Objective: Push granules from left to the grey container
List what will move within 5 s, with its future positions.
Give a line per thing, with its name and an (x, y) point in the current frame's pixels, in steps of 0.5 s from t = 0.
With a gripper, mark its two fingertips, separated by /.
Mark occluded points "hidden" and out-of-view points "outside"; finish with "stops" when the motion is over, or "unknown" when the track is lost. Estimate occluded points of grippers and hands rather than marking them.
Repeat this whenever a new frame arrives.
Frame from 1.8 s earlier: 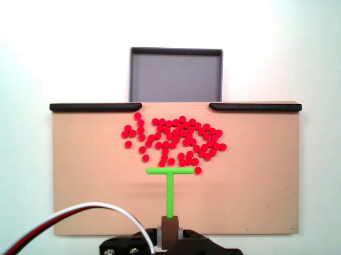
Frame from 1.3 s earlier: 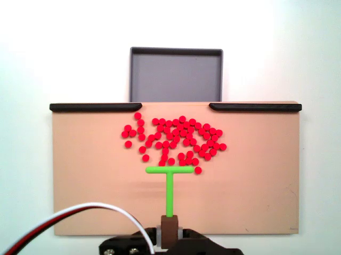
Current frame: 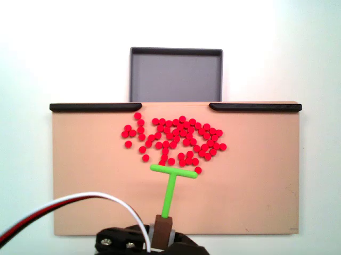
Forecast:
green T-shaped pusher with brown handle: (168, 201) (139, 194) (110, 187) (88, 167) (79, 154) (85, 151) (92, 144) (98, 144) (103, 143) (106, 141) (109, 140)
black robot gripper: (152, 226)/(174, 232) (115, 209)/(130, 221) (78, 192)/(87, 211) (59, 165)/(64, 186) (53, 149)/(56, 169) (59, 146)/(63, 166) (67, 140)/(70, 159) (73, 138)/(77, 157) (78, 137)/(82, 156) (82, 136)/(85, 155) (85, 135)/(89, 154)

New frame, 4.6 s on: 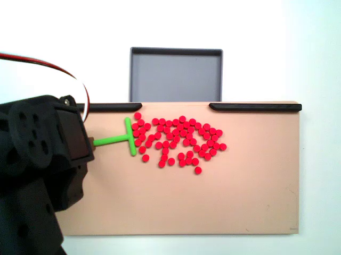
green T-shaped pusher with brown handle: (106, 141) (110, 140) (114, 139) (118, 137) (122, 134) (127, 132) (131, 129) (132, 128) (133, 127) (127, 131) (119, 137)
red granule: (137, 116) (139, 115) (140, 114) (143, 112) (146, 110) (149, 108) (153, 92) (159, 61) (157, 55) stops
red granule: (155, 122) (155, 121) (156, 120) (157, 117) (160, 114) (162, 111) (164, 108) (165, 106) (165, 95) stops
black robot gripper: (82, 136)/(86, 155) (86, 135)/(90, 154) (91, 134)/(94, 153) (96, 132)/(100, 151) (101, 131)/(105, 149) (106, 129)/(111, 147) (110, 127)/(116, 145) (112, 125)/(118, 143) (113, 124)/(119, 142) (105, 132)/(115, 150) (95, 142)/(108, 160)

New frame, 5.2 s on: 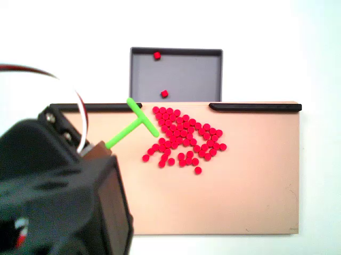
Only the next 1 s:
green T-shaped pusher with brown handle: (116, 139) (156, 203) (182, 224)
black robot gripper: (91, 146)/(106, 164) (140, 224)/(163, 229) (170, 251)/(196, 251)

